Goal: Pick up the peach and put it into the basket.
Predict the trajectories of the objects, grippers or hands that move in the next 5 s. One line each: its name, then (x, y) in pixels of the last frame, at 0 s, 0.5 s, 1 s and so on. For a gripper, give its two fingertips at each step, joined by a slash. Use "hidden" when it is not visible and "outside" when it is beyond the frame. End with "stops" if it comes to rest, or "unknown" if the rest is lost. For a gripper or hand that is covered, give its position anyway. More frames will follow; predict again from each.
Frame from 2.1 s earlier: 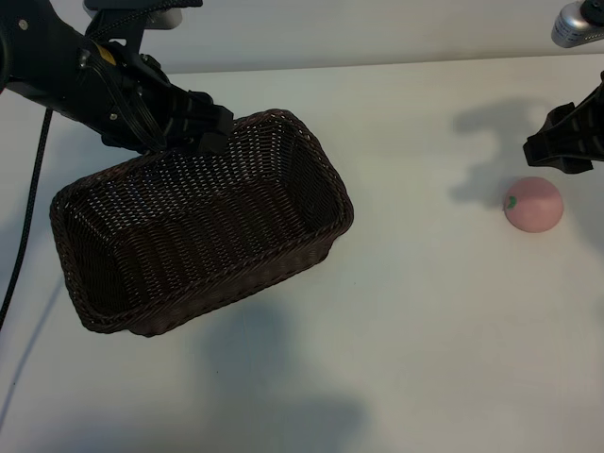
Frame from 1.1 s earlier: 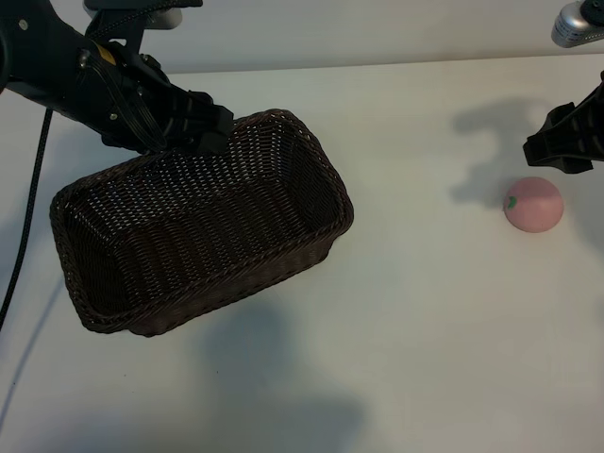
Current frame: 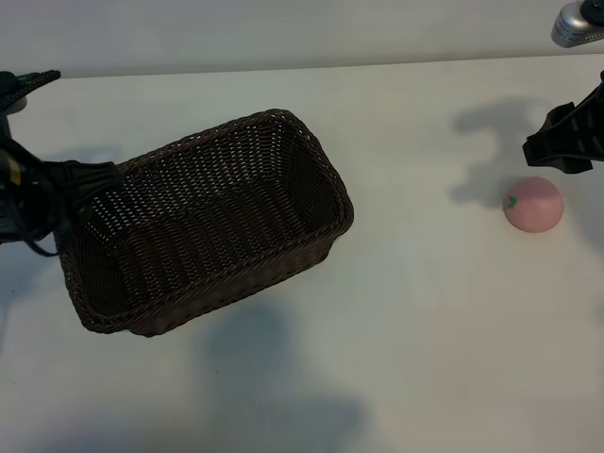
dark brown wicker basket: (201, 223) (201, 223) (201, 223) (204, 223) (208, 224) (212, 225) (230, 225) (275, 231) (296, 162) (310, 139) (326, 159)
left gripper: (121, 176)/(87, 215) (129, 196)/(90, 234) (137, 216)/(93, 254) (143, 224)/(97, 260) (149, 224)/(102, 259) (154, 224)/(107, 257) (163, 208)/(126, 237) (181, 180)/(164, 205) (193, 125)/(181, 146) (215, 119)/(203, 138) (239, 144)/(225, 160)

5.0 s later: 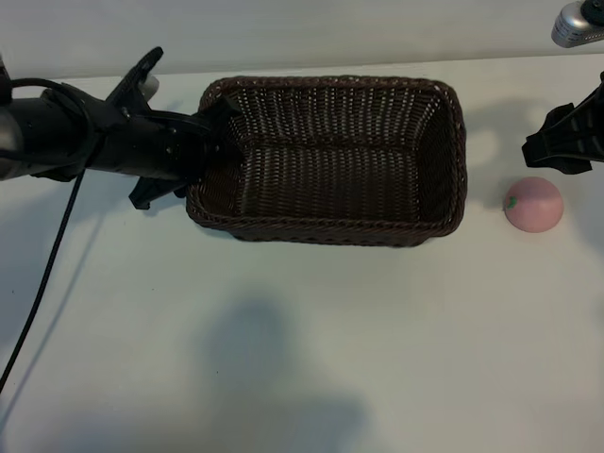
dark brown wicker basket: (327, 160) (330, 164) (332, 167) (335, 169) stops
left gripper: (241, 146)/(226, 162) (243, 148)/(225, 166) (249, 139)/(219, 162) (247, 124)/(212, 148) (196, 85)/(179, 115) outside outside outside outside outside outside

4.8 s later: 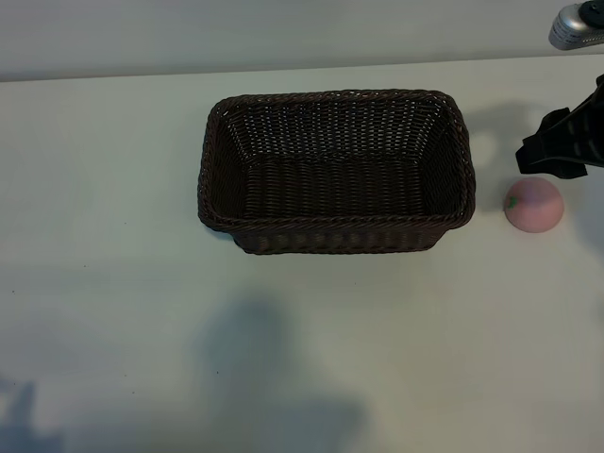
pink peach: (534, 205) (534, 205) (534, 205) (535, 205) (544, 201) (555, 169) (483, 162) (411, 156) (384, 170) (382, 179) (379, 181)
right gripper: (519, 162)/(561, 175) (523, 163)/(564, 176) (520, 165)/(558, 180) (499, 179)/(537, 192) (502, 180)/(547, 193) (509, 141)/(551, 157) (437, 142)/(480, 152) (366, 142)/(409, 148) (338, 161)/(379, 165) (375, 122)/(411, 134) (431, 50)/(459, 75)

